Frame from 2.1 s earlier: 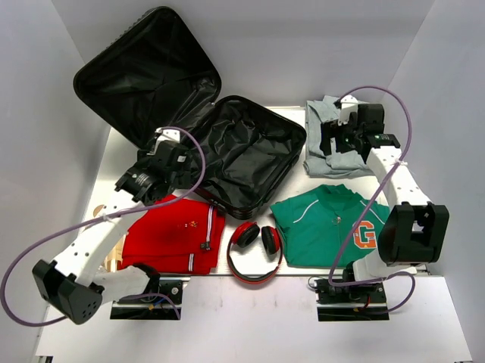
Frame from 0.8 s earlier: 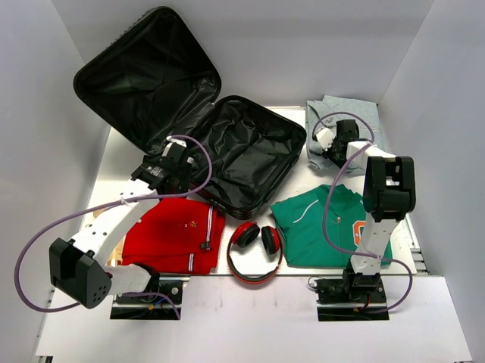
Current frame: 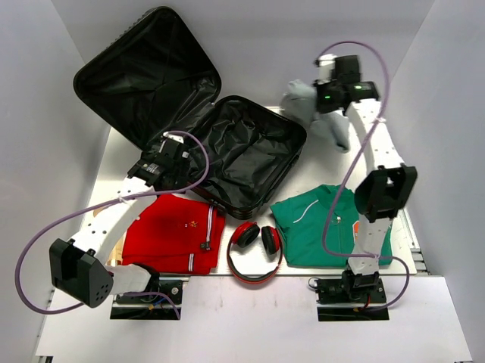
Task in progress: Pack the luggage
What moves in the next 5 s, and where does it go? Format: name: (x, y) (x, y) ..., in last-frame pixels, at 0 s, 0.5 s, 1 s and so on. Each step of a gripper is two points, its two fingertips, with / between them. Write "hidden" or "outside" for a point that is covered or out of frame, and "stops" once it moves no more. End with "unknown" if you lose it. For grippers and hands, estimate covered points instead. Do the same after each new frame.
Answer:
folded grey sweatshirt: (317, 115) (282, 119) (260, 127) (253, 135) (241, 150) (236, 157) stops
green jacket with orange G: (333, 227) (333, 227) (333, 227) (333, 227) (333, 227) (333, 227) (333, 227) (333, 227) (333, 227) (331, 209) (319, 157)
robot's left gripper: (146, 182)/(174, 186) (147, 182)/(174, 184) (166, 194)/(187, 194) (166, 193)/(187, 193) (165, 193)/(186, 192) (163, 194)/(185, 192) (158, 177)/(185, 174) (155, 175)/(182, 172) (159, 181)/(186, 178) (161, 184)/(187, 182) (161, 188)/(187, 186)
robot's right gripper: (315, 108)/(317, 107) (265, 115)/(267, 114) (238, 127)/(240, 125) (224, 157)/(226, 156) (201, 168)/(203, 168) (192, 178)/(211, 173) (211, 157)/(233, 148) (290, 221)/(314, 215) (281, 236)/(303, 227) (307, 216)/(308, 216) (311, 144)/(312, 144)

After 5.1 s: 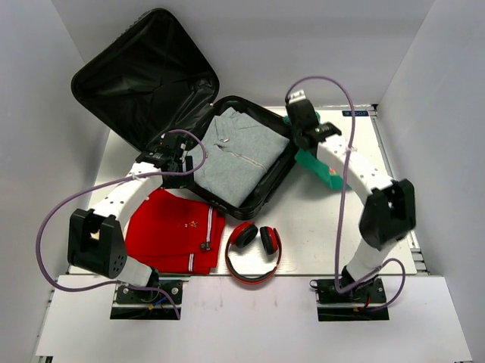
green jacket with orange G: (318, 151) (275, 128) (256, 145) (250, 152) (247, 155) (247, 155) (247, 155) (247, 155) (247, 155) (248, 155) hidden
folded red garment: (173, 232) (173, 232) (173, 232) (173, 232) (173, 232) (173, 232) (172, 232) (171, 231) (175, 232) (190, 229) (212, 206)
robot's left gripper: (161, 188)/(188, 187) (164, 192)/(188, 190) (165, 196)/(188, 194) (160, 198)/(185, 194) (125, 201)/(152, 190) (129, 215)/(155, 206) (133, 223)/(156, 213) (135, 227)/(157, 216) (134, 226)/(158, 214) (130, 208)/(154, 196) (142, 207)/(165, 195)
robot's right gripper: (310, 135)/(310, 135) (265, 118)/(265, 117) (233, 161)/(233, 161) (218, 183)/(230, 169) (211, 184)/(230, 167) (202, 237)/(223, 225) (196, 240)/(219, 234) (195, 241)/(215, 237) (205, 236)/(207, 235) (211, 219)/(213, 216) (223, 177)/(224, 174)

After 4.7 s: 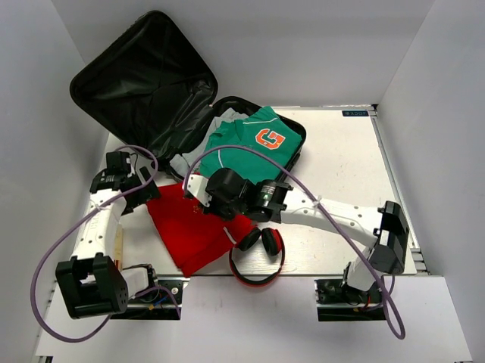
folded red garment: (199, 225) (222, 192) (243, 160) (245, 152) (246, 147) stops
red and black headphones: (257, 255) (259, 255) (260, 255) (260, 255) (260, 255) (260, 255) (260, 255) (260, 255) (261, 241) (263, 199) (246, 148)
robot's left gripper: (134, 210)/(158, 197) (152, 203)/(176, 194) (161, 190)/(185, 184) (163, 192)/(187, 187) (158, 186)/(183, 181) (142, 197)/(169, 190) (140, 218)/(168, 211) (133, 227)/(160, 219) (133, 228)/(161, 219) (131, 226)/(158, 217) (117, 233)/(143, 221)
robot's right gripper: (214, 208)/(215, 205) (243, 153)/(244, 150) (266, 124)/(267, 121) (266, 117)/(268, 114) (260, 115)/(274, 95) (287, 138)/(311, 129) (296, 213)/(320, 209) (282, 253)/(302, 247) (291, 253)/(291, 253) (298, 201)/(298, 201) (265, 132)/(265, 132)

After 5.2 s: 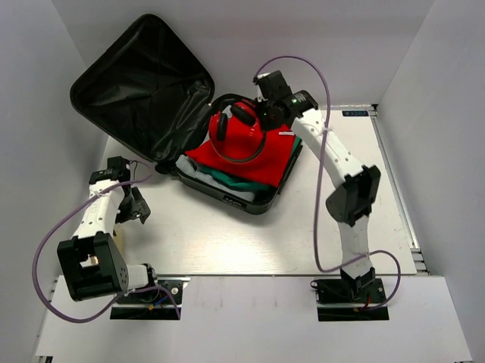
red and black headphones: (238, 131) (255, 136) stops
frosted bottle with gold cap: (115, 249) (115, 249) (115, 249) (115, 249) (123, 247) (138, 244) (160, 175) (181, 141) (200, 134) (211, 130) (211, 130)
robot's left gripper: (116, 234)/(142, 223) (116, 241)/(142, 229) (111, 242)/(135, 227) (108, 240)/(131, 224) (113, 247)/(137, 234) (131, 245)/(145, 238) (150, 178)/(165, 175) (196, 112)/(209, 115) (182, 120)/(208, 125) (106, 245)/(130, 227) (99, 260)/(114, 237)
robot's right gripper: (264, 127)/(264, 127) (266, 140)/(287, 138) (278, 128)/(302, 124) (285, 130)/(309, 126) (285, 130)/(310, 127) (291, 137)/(315, 134) (307, 145)/(333, 144) (314, 152)/(341, 150) (314, 154)/(340, 153) (298, 155)/(322, 155) (291, 156)/(313, 157)

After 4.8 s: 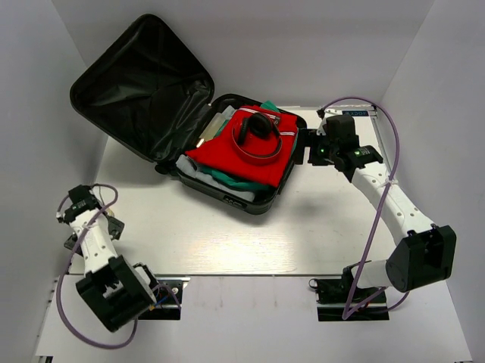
cream cosmetic tube: hidden hidden hidden hidden hidden hidden (177, 137) (193, 127) (209, 128) (211, 134) (210, 135)
robot's left gripper: (100, 262)/(117, 239) (97, 248)/(117, 228) (87, 239)/(112, 224) (81, 256)/(105, 242) (91, 251)/(104, 243) (66, 213)/(82, 204) (143, 152)/(157, 153) (188, 117)/(200, 121) (204, 127)/(216, 131) (159, 130)/(181, 130) (111, 214)/(132, 198)
robot's right gripper: (293, 156)/(316, 156) (284, 153)/(305, 155) (281, 145)/(302, 148) (279, 139)/(301, 142) (279, 135)/(300, 138) (282, 142)/(303, 145) (282, 144)/(303, 148) (292, 145)/(313, 149) (297, 152)/(319, 157) (293, 157)/(314, 161) (291, 162)/(311, 165)

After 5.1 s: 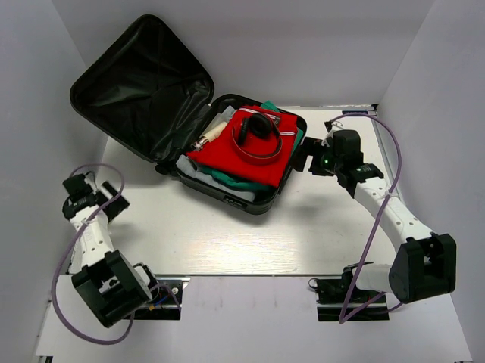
small round gold-lidded jar: hidden hidden (107, 214) hidden hidden hidden hidden (203, 147) stops
robot's left gripper: (106, 225)/(127, 206) (101, 236)/(119, 217) (104, 222)/(118, 211) (114, 197)/(130, 189) (179, 140)/(195, 140) (196, 150)/(211, 152) (193, 150)/(215, 154) (165, 127)/(190, 132) (72, 154)/(97, 138) (80, 143)/(104, 126) (69, 129)/(91, 110)
robot's right gripper: (291, 162)/(311, 165) (289, 161)/(309, 164) (289, 156)/(309, 159) (293, 159)/(315, 163) (296, 164)/(317, 168) (301, 164)/(322, 168) (301, 165)/(323, 170) (300, 163)/(322, 167) (296, 164)/(317, 168) (294, 161)/(314, 165) (292, 159)/(312, 163)

